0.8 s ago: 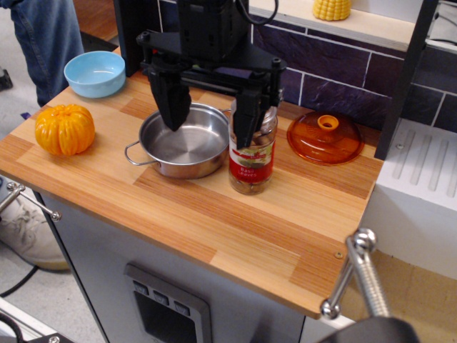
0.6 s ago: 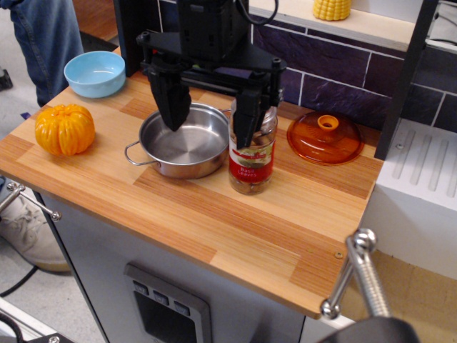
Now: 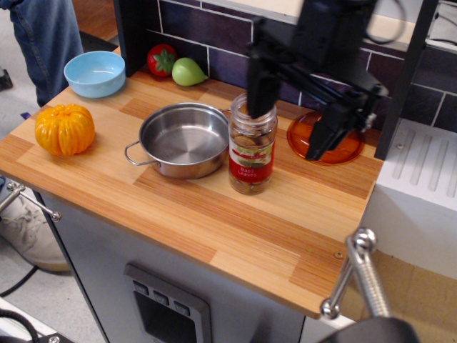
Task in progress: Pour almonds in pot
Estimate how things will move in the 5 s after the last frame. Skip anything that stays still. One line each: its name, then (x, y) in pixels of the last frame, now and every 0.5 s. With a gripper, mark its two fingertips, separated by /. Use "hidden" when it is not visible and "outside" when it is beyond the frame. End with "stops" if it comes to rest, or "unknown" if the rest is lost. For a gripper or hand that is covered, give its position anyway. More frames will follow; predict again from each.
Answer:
clear almond jar with red label: (252, 145) (252, 145) (252, 145) (252, 145) (246, 145) (236, 147) (229, 148) (222, 147) (218, 135) (219, 132) (234, 131)
black robot gripper: (256, 116)/(312, 159) (315, 103)/(335, 145) (335, 105)/(332, 143) (299, 127)/(291, 161) (271, 138)/(255, 174) (255, 133)/(233, 171) (239, 125)/(215, 163) (222, 118)/(197, 155) (215, 110)/(191, 145) (214, 114)/(191, 146) (227, 113)/(204, 143)

